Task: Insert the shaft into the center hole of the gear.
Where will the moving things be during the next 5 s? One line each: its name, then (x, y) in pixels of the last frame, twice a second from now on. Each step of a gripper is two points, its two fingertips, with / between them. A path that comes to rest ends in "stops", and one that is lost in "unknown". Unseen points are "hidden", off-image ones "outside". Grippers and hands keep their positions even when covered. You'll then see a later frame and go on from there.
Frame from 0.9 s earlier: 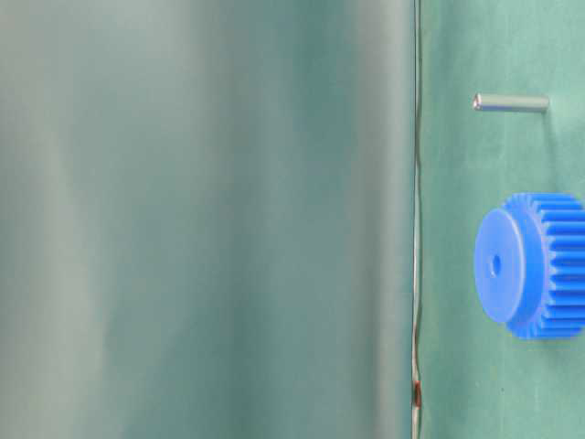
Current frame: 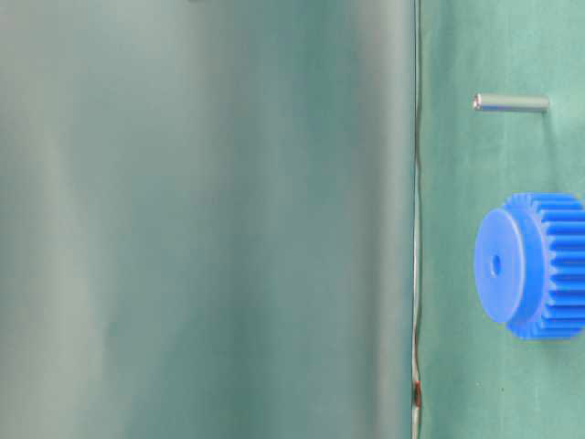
silver metal shaft: (511, 103) (511, 103) (511, 103) (511, 103) (500, 104) (444, 111) (431, 130) (436, 197) (440, 264) (447, 273) (456, 270)
black robot gripper: outside (377, 73)/(349, 79) (468, 101)/(434, 99) (482, 103)/(462, 101) (482, 104)/(473, 103) (424, 110)/(417, 109) (413, 129)/(406, 127) (416, 197)/(409, 195) (419, 265)/(412, 262) (428, 277)/(421, 273) (439, 275)/(432, 271)

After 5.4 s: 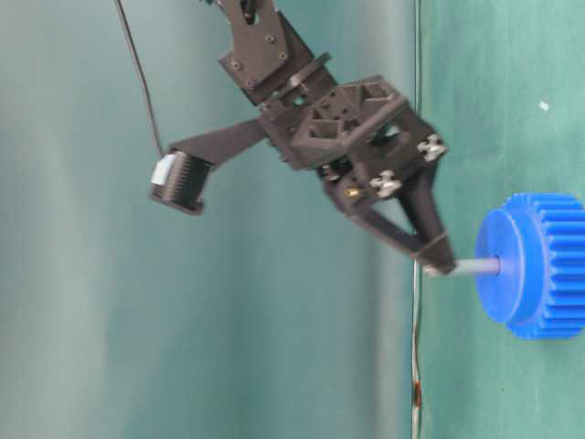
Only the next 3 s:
silver metal shaft: (463, 267) (479, 271) (496, 274) (505, 277) (513, 277) stops
black robot gripper: (448, 273)/(441, 270) (465, 276)/(457, 272) (482, 278)/(474, 275) (492, 282)/(484, 278) (494, 283)/(475, 275) (460, 274)/(433, 263) (351, 228)/(334, 222)

